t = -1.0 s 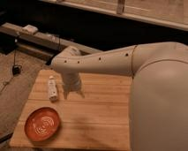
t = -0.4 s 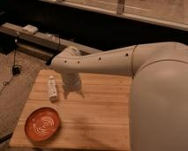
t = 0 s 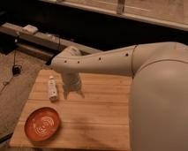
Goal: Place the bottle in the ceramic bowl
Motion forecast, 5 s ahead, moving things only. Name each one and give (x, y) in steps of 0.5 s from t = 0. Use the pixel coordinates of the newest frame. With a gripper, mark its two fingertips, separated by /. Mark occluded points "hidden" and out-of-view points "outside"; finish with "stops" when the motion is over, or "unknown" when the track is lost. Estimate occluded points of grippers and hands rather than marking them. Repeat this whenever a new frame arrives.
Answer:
small white-labeled bottle: (53, 89) (53, 89) (53, 89) (53, 89) (53, 89) (52, 89) (51, 89) (51, 89) (52, 89) (54, 87) (52, 95)
robot's right gripper: (66, 101)/(84, 99) (66, 101)/(84, 99) (66, 101)/(84, 99) (62, 96)/(80, 93) (52, 92)/(68, 87) (46, 96)/(61, 90) (43, 96)/(57, 89) (43, 94)/(56, 88) (50, 92)/(53, 90) (55, 89)/(56, 88) (52, 97)/(53, 96)

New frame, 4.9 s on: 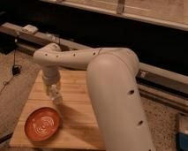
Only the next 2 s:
small white-labeled bottle: (54, 93) (47, 104) (41, 109) (38, 112) (45, 116)
robot's right gripper: (54, 94)/(55, 93) (46, 105)/(48, 104) (38, 114)/(45, 110) (29, 121)/(47, 108) (28, 121)/(47, 108)

